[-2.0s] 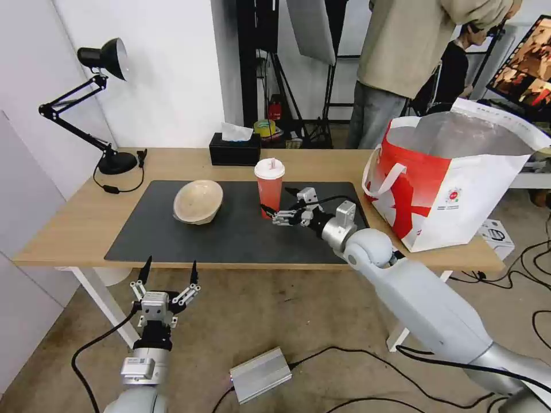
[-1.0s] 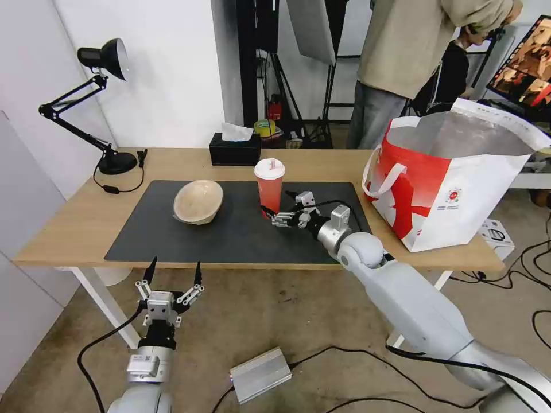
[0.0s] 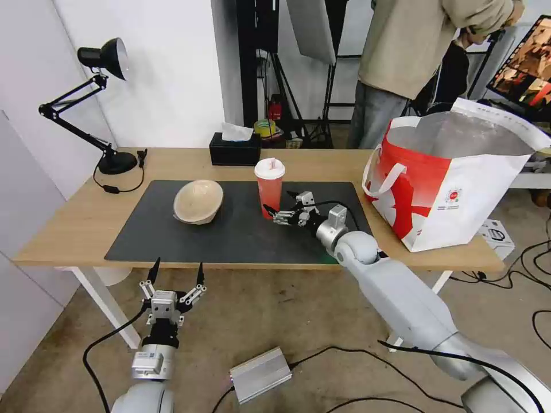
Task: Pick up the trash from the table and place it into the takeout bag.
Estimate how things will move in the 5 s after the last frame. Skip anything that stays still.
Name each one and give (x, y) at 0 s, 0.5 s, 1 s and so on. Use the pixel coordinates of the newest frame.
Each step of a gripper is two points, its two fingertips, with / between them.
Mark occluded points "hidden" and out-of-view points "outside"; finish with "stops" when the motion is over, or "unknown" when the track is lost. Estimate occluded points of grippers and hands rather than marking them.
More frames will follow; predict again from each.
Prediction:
red paper cup with white lid: (269, 188) (269, 188) (269, 188) (269, 188) (269, 187) (269, 187) (271, 185) (272, 181) (278, 164) (282, 139) (304, 93)
robot's right gripper: (289, 193)/(265, 206) (288, 193)/(264, 206) (286, 192)/(263, 205) (285, 193)/(261, 206) (277, 196)/(265, 202) (270, 199)/(269, 200) (270, 200)/(269, 200) (272, 193)/(271, 193) (278, 176)/(278, 176) (282, 152)/(281, 152) (303, 112)/(302, 113)

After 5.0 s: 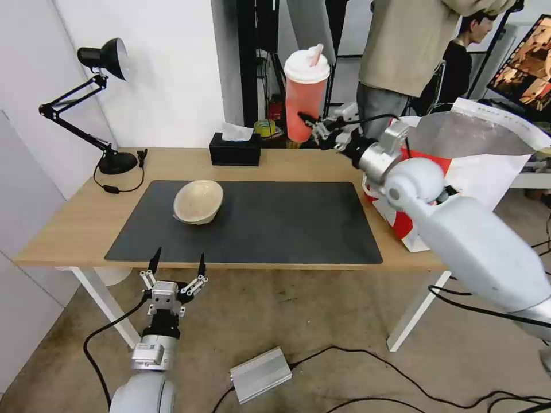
red paper cup with white lid: (304, 93) (343, 61) (383, 37) (413, 37) (430, 54) (443, 79) (454, 99) (458, 103) (455, 107) (451, 112) (449, 116)
robot's left gripper: (159, 251)/(204, 255) (164, 250)/(208, 256) (169, 250)/(211, 257) stops
robot's right gripper: (303, 112)/(302, 113) (336, 87)/(335, 87) (371, 64)/(370, 64) (408, 58)/(408, 59) (430, 74)/(429, 74) (448, 98)/(447, 99) (463, 114)/(463, 115) (468, 115)/(468, 116) (468, 116)/(468, 117) (464, 122)/(463, 123) (462, 126)/(462, 126)

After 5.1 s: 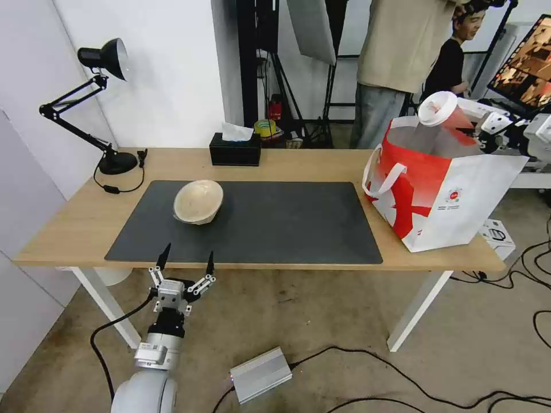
red paper cup with white lid: (448, 117) (446, 119) (443, 127) (440, 139) (437, 148) hidden hidden hidden hidden hidden hidden
robot's left gripper: (169, 247)/(213, 254) (168, 247)/(212, 254) (169, 247)/(213, 254) (168, 248)/(212, 255) (169, 249)/(212, 256) (168, 249)/(212, 255) (168, 247)/(212, 254) (165, 244)/(210, 252) (161, 237)/(207, 244) stops
robot's right gripper: (460, 126)/(460, 127) (457, 129)/(456, 129) (455, 131)/(455, 131) (461, 126)/(450, 140) (471, 117)/(446, 150) (472, 115)/(446, 149) (473, 109)/(444, 143) (471, 88)/(433, 120) (462, 78)/(418, 106) (432, 102)/(389, 122) (435, 127)/(390, 143)

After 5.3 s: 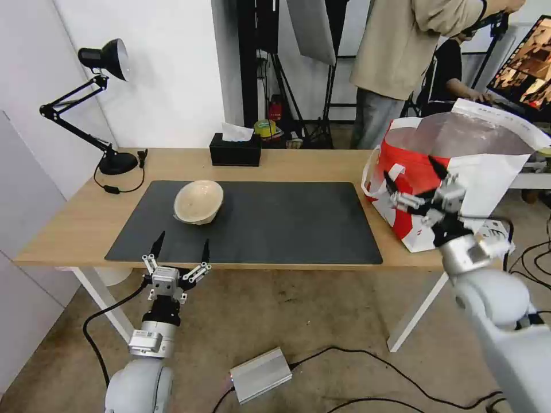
robot's left gripper: (163, 235)/(208, 241) (166, 232)/(211, 239) (168, 227)/(212, 235) (168, 229)/(212, 236) (168, 229)/(212, 236) (168, 211)/(211, 223) (176, 203)/(216, 218) (184, 201)/(221, 220) (187, 196)/(220, 218) (192, 197)/(222, 220) (199, 195)/(226, 218)
robot's right gripper: (430, 160)/(386, 174) (416, 197)/(374, 211) (404, 213)/(362, 229) (396, 233)/(355, 249) stops

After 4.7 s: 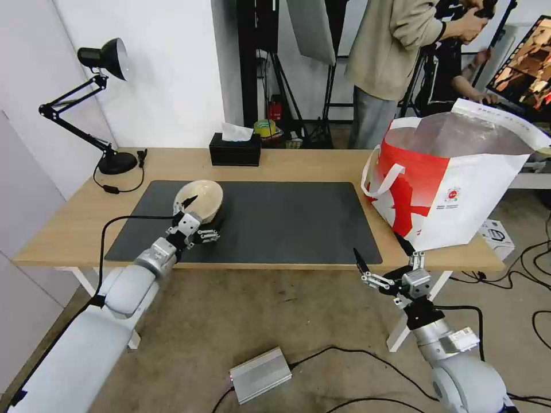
beige paper bowl: (198, 202) (198, 202) (198, 202) (198, 202) (198, 202) (193, 200) (189, 198) (187, 196) (189, 192) (187, 179) (204, 149)
robot's left gripper: (194, 197)/(224, 220) (199, 193)/(226, 216) (196, 192)/(221, 216) (192, 194)/(217, 218) (187, 195)/(212, 218) (187, 196)/(208, 216) (195, 203)/(203, 210) (199, 209)/(200, 209) (201, 205)/(201, 206) (199, 193)/(199, 193) (217, 164)/(217, 164)

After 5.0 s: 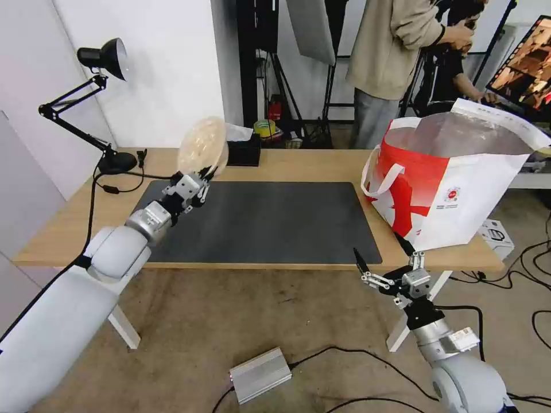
beige paper bowl: (204, 149) (234, 132) (273, 111) (314, 104) (343, 96) (369, 85) (381, 90) (394, 95) (400, 100) (402, 104) (404, 108)
robot's left gripper: (217, 164)/(217, 164) (248, 148)/(248, 149) (284, 129)/(284, 130) (322, 124)/(322, 124) (350, 114)/(350, 114) (380, 103)/(380, 103) (402, 104)/(402, 105) (401, 115)/(401, 116) (397, 126)/(397, 127) stops

